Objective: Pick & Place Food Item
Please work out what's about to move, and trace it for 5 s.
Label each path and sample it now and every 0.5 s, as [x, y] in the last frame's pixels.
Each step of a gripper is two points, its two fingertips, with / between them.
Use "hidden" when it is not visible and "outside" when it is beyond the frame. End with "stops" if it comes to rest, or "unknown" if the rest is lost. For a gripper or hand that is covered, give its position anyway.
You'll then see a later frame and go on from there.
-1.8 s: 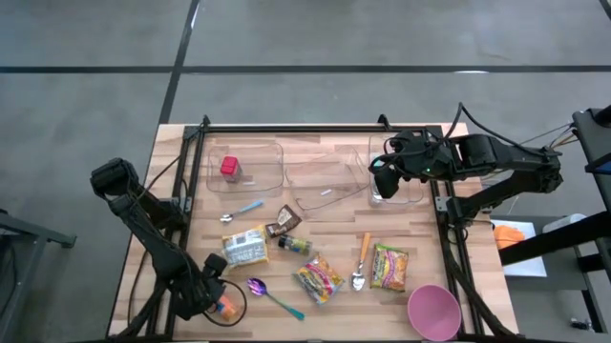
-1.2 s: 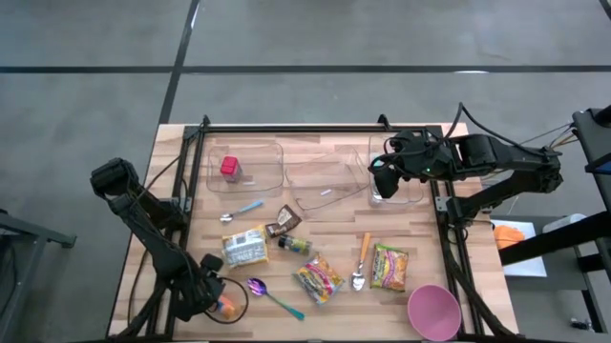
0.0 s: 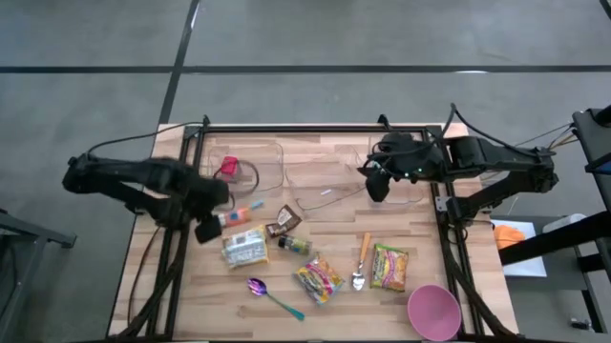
orange spice bottle with black cap: [232, 218] [257, 199] [267, 194] [272, 193] [277, 194] [281, 195] [282, 193] [283, 191] [288, 183] [300, 165] [298, 157]
robot's left gripper: [212, 219]/[216, 230] [235, 209]/[241, 214] [247, 205]/[252, 208] [260, 201]/[264, 200] [267, 205]/[271, 203] [267, 208]/[270, 205] [265, 210]/[269, 207] [264, 210]/[266, 207] [264, 171]/[260, 177] [272, 127]/[266, 144] [296, 136]/[289, 160]
robot's right gripper: [357, 169]/[365, 158] [323, 176]/[327, 159] [289, 202]/[292, 178] [287, 215]/[286, 188] [289, 199]/[289, 173] [290, 195]/[289, 172] [289, 190]/[288, 180] [291, 189]/[291, 179] [294, 185]/[299, 174] [303, 167]/[309, 156] [297, 167]/[303, 156]

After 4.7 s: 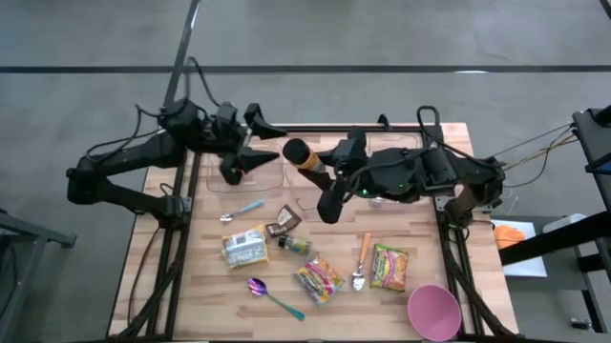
orange spice bottle with black cap: [305, 158] [293, 157] [282, 156] [280, 156] [280, 154] [275, 138] [267, 143] [261, 151] [261, 155] [266, 157] [269, 160]
robot's left gripper: [287, 135]/[280, 156] [294, 134]/[287, 158] [293, 134]/[285, 157] [291, 139]/[284, 156] [293, 143]/[287, 158] [285, 126]/[285, 138] [273, 130]/[278, 138] [263, 136]/[272, 142] [259, 142]/[268, 147] [267, 143]/[276, 147] [267, 147]/[277, 150]
robot's right gripper: [302, 167]/[308, 156] [291, 168]/[296, 157] [280, 174]/[283, 163] [277, 178]/[280, 167] [277, 185]/[282, 165] [299, 177]/[305, 153] [349, 152]/[355, 133] [355, 162]/[359, 144] [356, 161]/[359, 143] [358, 160]/[361, 142] [362, 158]/[365, 140]

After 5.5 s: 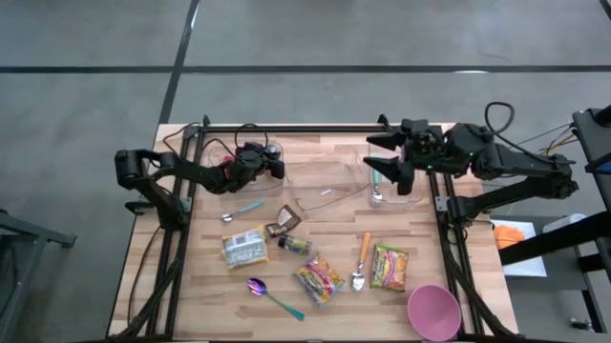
robot's left gripper: [270, 150]/[280, 153] [271, 151]/[284, 156] [275, 149]/[286, 154] [264, 181]/[269, 190] [259, 213]/[260, 222] [257, 224]/[258, 234] [260, 228]/[261, 237] [262, 224]/[263, 233] [258, 214]/[261, 230] [257, 218]/[260, 233] [256, 221]/[260, 236]
robot's right gripper: [364, 158]/[366, 140] [367, 157]/[369, 138] [370, 157]/[372, 139] [378, 156]/[380, 137] [378, 157]/[380, 138] stops

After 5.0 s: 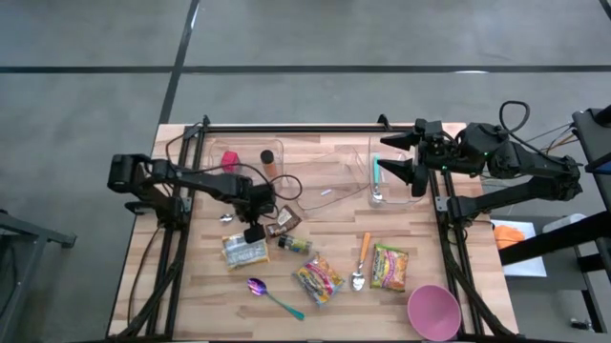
yellow and white noodle packet: [245, 249] [246, 248] [247, 246] [255, 234] [264, 228] [285, 209] [306, 191] [321, 182] [318, 189] [313, 194] [310, 194]
robot's left gripper: [256, 221]/[260, 236] [257, 228]/[259, 236] [254, 236]/[254, 236] [262, 225]/[262, 225] [266, 217]/[266, 217] [281, 199]/[281, 199] [304, 162]/[304, 162] [319, 167]/[319, 167] [319, 178]/[319, 178] [307, 188]/[307, 188] [305, 185]/[305, 186]

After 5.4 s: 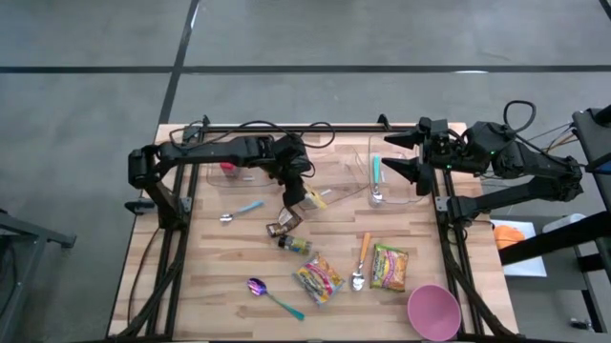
robot's left gripper: [304, 185]/[305, 193] [310, 174]/[313, 188] [290, 215]/[287, 227] [282, 227]/[280, 236] [284, 234]/[281, 244] [286, 234]/[282, 246] [284, 233]/[278, 250] [289, 231]/[283, 249] [287, 234]/[281, 251] [288, 240]/[285, 248] [286, 245]/[282, 255]
robot's right gripper: [382, 159]/[384, 140] [382, 159]/[384, 140] [382, 159]/[383, 140] [382, 158]/[383, 140] [382, 158]/[383, 140] [382, 158]/[383, 140] [396, 150]/[398, 132] [390, 156]/[393, 139] stops

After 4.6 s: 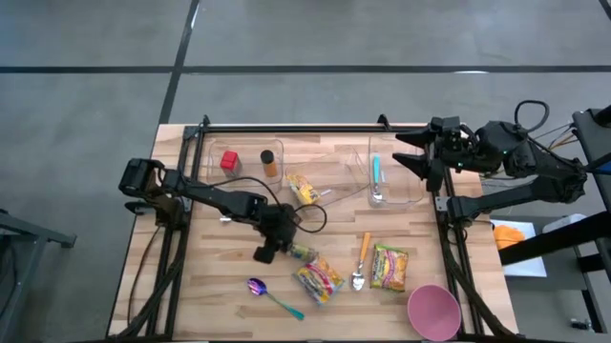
green spice bottle with blue label: [301, 252] [298, 255] [297, 256] [298, 255] [296, 254] [293, 221] [293, 192] [298, 181] [301, 172] [300, 174] [298, 176]
robot's left gripper: [288, 242]/[284, 250] [286, 244]/[280, 256] [286, 239]/[279, 259] [285, 242]/[279, 254] [282, 243]/[277, 254] [278, 223]/[276, 235] [276, 202]/[282, 205] [284, 190]/[289, 188] stops
robot's right gripper: [392, 155]/[394, 137] [392, 155]/[394, 137] [392, 154]/[395, 137] [392, 154]/[395, 137] [392, 155]/[395, 137] [391, 155]/[393, 137] [360, 174]/[364, 150] [328, 182]/[326, 157] [313, 187]/[308, 163] [309, 183]/[305, 161] [307, 179]/[302, 157]

